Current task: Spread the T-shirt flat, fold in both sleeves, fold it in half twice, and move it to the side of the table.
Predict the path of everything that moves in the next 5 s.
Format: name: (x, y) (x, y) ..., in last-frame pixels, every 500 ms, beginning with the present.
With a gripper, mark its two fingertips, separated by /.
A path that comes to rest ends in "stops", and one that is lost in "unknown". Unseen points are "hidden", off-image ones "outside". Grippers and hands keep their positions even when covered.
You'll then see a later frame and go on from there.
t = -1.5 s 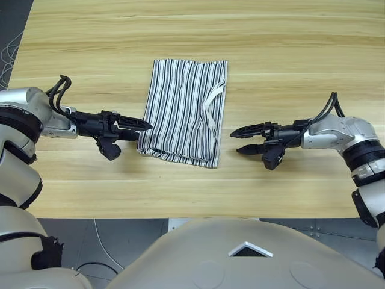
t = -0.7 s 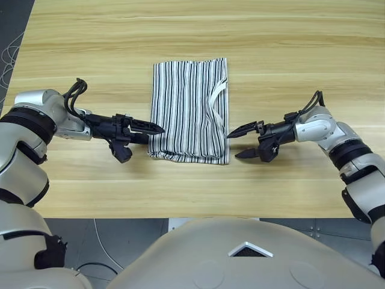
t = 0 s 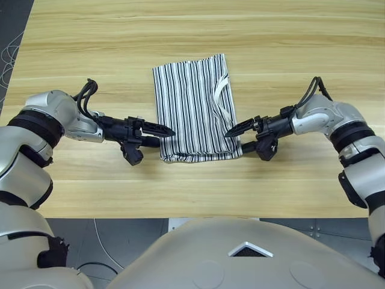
black and white striped garment: (196, 110) (196, 110) (196, 110) (198, 106) (202, 109) (205, 128) (202, 123) (200, 119) (198, 114) stops
left gripper: (176, 134)/(168, 144) (176, 137)/(170, 143) (176, 140)/(172, 143) (180, 130)/(177, 132) (183, 125)/(180, 128) (171, 142)/(168, 147) (177, 129)/(174, 136) (170, 117)/(167, 118) (164, 106)/(160, 100) (150, 87)/(148, 79) (132, 65)/(133, 56)
right gripper: (224, 136)/(232, 152) (225, 139)/(231, 150) (226, 143)/(230, 147) (229, 134)/(232, 135) (236, 132)/(240, 134) (250, 151)/(254, 157) (237, 110)/(239, 118) (233, 101)/(235, 100) (229, 92)/(230, 82) (221, 91)/(223, 78) (212, 96)/(214, 84)

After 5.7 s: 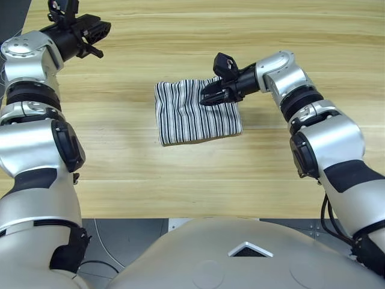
black and white striped garment: (197, 111) (197, 111) (208, 109) (233, 103) (343, 97) (343, 94) (342, 93) (339, 91) stops
left gripper: (107, 33)/(111, 25) (101, 13)/(105, 7) outside outside outside outside outside outside outside outside outside
right gripper: (200, 103)/(201, 92) (233, 74)/(237, 61) (222, 58)/(226, 47) (237, 95)/(238, 90) (354, 99)/(356, 95) (294, 1)/(308, 0) (326, 24)/(338, 23) (371, 44)/(381, 47) (358, 35)/(373, 37) (361, 38)/(376, 39) (364, 40)/(378, 42)

